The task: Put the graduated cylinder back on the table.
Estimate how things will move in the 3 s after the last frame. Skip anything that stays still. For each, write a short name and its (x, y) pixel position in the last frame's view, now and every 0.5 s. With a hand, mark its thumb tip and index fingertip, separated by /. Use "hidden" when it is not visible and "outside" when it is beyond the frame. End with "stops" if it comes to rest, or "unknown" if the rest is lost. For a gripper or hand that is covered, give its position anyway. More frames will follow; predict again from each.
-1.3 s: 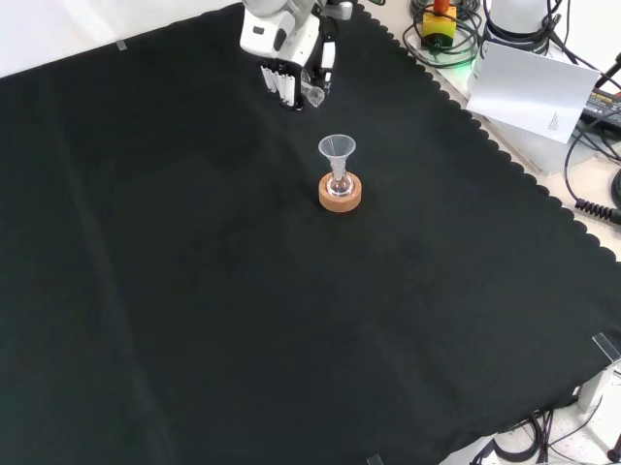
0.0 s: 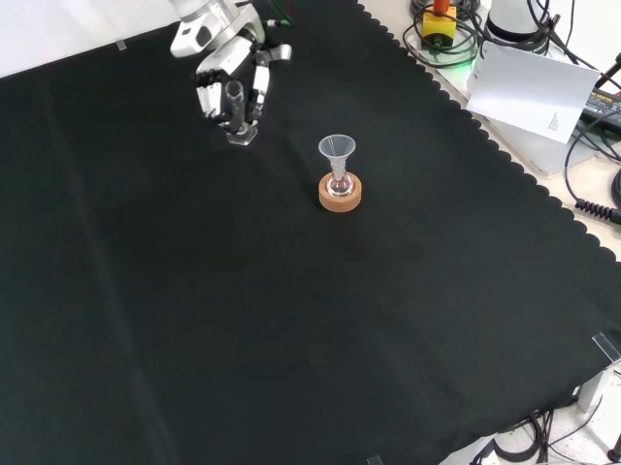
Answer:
clear graduated cylinder: (238, 112) (218, 127) (201, 140) stops
five-fingered robot hand: (251, 119)/(231, 126) (232, 135)/(212, 142) (215, 149)/(194, 156) (208, 151)/(188, 159) (210, 153)/(190, 161) (216, 152)/(188, 163) (219, 148)/(182, 164)

